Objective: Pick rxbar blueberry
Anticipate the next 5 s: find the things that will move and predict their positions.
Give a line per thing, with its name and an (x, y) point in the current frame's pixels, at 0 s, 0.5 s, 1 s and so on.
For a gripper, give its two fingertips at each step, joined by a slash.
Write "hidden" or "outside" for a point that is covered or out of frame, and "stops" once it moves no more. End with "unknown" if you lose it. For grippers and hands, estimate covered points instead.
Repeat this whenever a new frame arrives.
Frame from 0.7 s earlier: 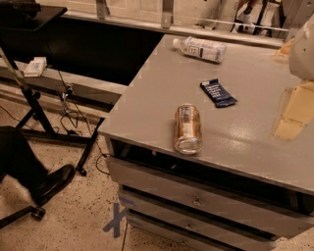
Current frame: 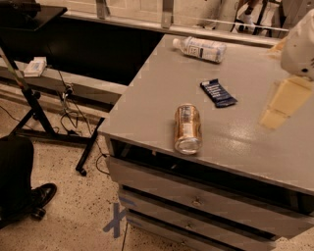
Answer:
dark blue snack bar: (218, 94) (218, 94) (218, 94) (218, 94) (218, 94) (218, 94) (217, 95) (213, 94) (204, 85) (197, 78) (198, 72)
robot gripper with yellow fingers: (264, 130)/(265, 55) (234, 105)/(255, 51) (214, 93)/(242, 53) (202, 91)/(231, 60) (195, 94)/(229, 69) (192, 98)/(227, 78) (195, 96)/(217, 84) (196, 90)/(205, 84) (190, 79)/(197, 74) (185, 70)/(191, 65) (187, 63)/(192, 58)

